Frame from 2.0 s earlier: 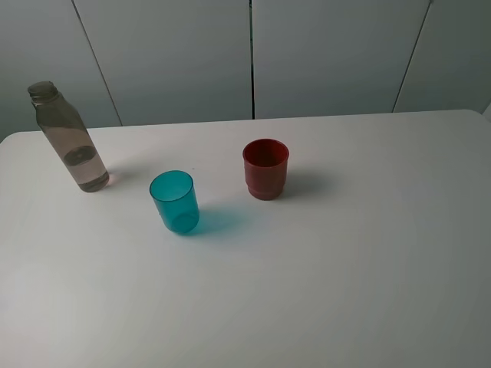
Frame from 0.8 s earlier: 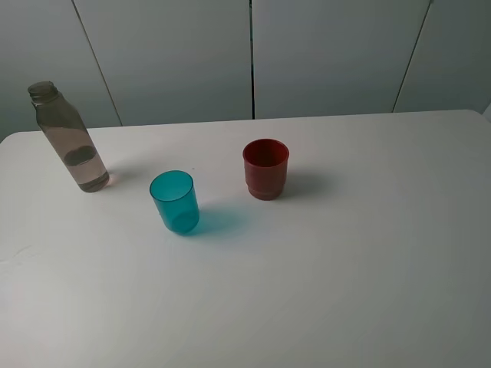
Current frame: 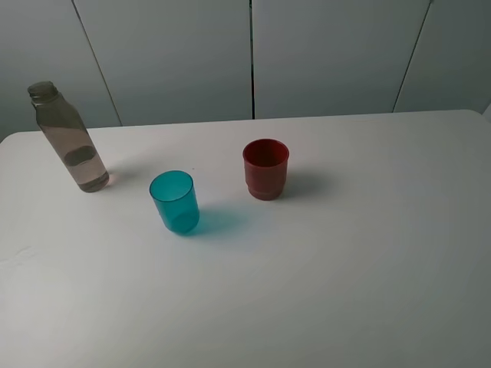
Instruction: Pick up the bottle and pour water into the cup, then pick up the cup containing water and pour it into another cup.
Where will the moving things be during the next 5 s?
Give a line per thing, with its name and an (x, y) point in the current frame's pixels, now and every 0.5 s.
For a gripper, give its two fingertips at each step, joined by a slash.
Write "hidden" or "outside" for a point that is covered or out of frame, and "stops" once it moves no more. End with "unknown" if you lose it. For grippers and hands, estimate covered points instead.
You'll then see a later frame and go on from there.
black robot gripper: outside outside (5, 178)/(0, 168) (23, 167)/(1, 156) (35, 164)/(9, 154) (46, 162)/(19, 155) (54, 155)/(28, 148) (67, 153)/(40, 144) (77, 150)/(50, 141) (86, 146)/(58, 137) (96, 145)/(65, 134)

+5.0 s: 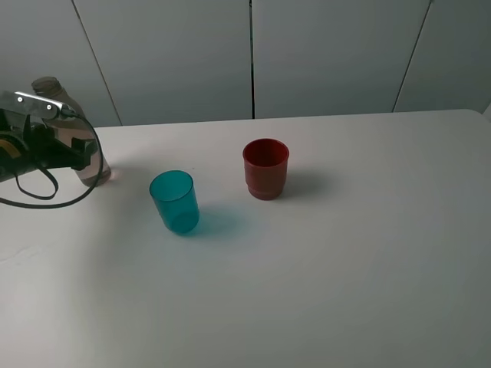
translucent brown bottle: (73, 133) (76, 132) (78, 131) (81, 130) (82, 130) (85, 111) (116, 86) (130, 87) (144, 89) (152, 90) (144, 98)
black robot gripper: (97, 145)/(65, 133) (101, 142)/(70, 131) (105, 138)/(74, 128) (108, 136)/(78, 127) (109, 135)/(80, 127) (114, 120)/(84, 109) (141, 100)/(120, 93) (153, 106)/(133, 93) (165, 111)/(147, 94) (171, 114)/(154, 95) (163, 122)/(147, 95)

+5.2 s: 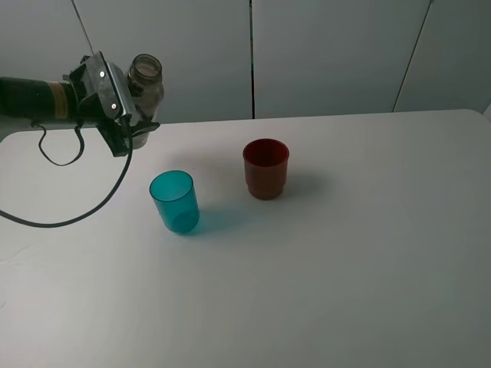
translucent brown bottle: (140, 101) (146, 119) (146, 127) (146, 129) (147, 130) (149, 130) (152, 130) (154, 129) (155, 128) stops
black robot gripper: (160, 125)/(143, 95) (162, 143)/(147, 110) (156, 154)/(146, 110) (153, 155)/(148, 111) (151, 152)/(154, 111) (151, 149)/(159, 111) (152, 145)/(165, 110) (152, 141)/(170, 110) (153, 138)/(173, 110) stops

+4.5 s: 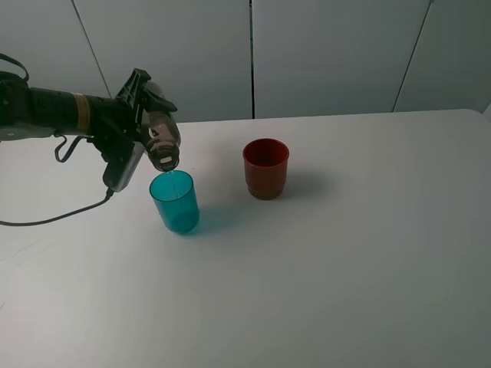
translucent brown bottle: (157, 126) (157, 126) (156, 127) (155, 124) (153, 123) (153, 122) (153, 121) (153, 119) (154, 118) (156, 117) (158, 116)

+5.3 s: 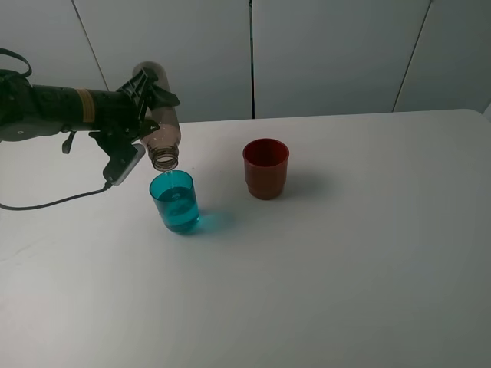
translucent brown bottle: (159, 115) (164, 115) (164, 115) (166, 113) (166, 106) (169, 107) (167, 109) (155, 110) (128, 87) (126, 95) (140, 110)
black robot gripper: (160, 127)/(180, 103) (165, 129)/(188, 106) (166, 129)/(188, 107) (167, 127)/(190, 105) (167, 119)/(190, 97) (170, 120)/(193, 98) (169, 122)/(190, 96) (159, 122)/(170, 91) (150, 105)/(134, 88) (153, 111)/(129, 93) (164, 124)/(143, 106)

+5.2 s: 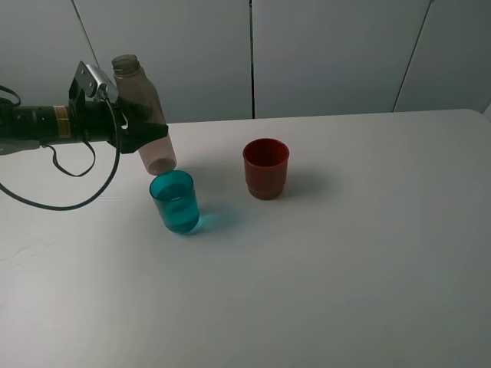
translucent brown bottle: (146, 116) (148, 125) (149, 127) stops
black robot gripper: (169, 129)/(150, 112) (170, 138)/(154, 120) (171, 140)/(155, 121) (172, 140)/(155, 122) (174, 139)/(155, 120) (172, 137)/(153, 117) (168, 145)/(151, 126) (162, 151)/(146, 132) (150, 149)/(133, 131) (139, 151)/(121, 134) (139, 160)/(122, 143)

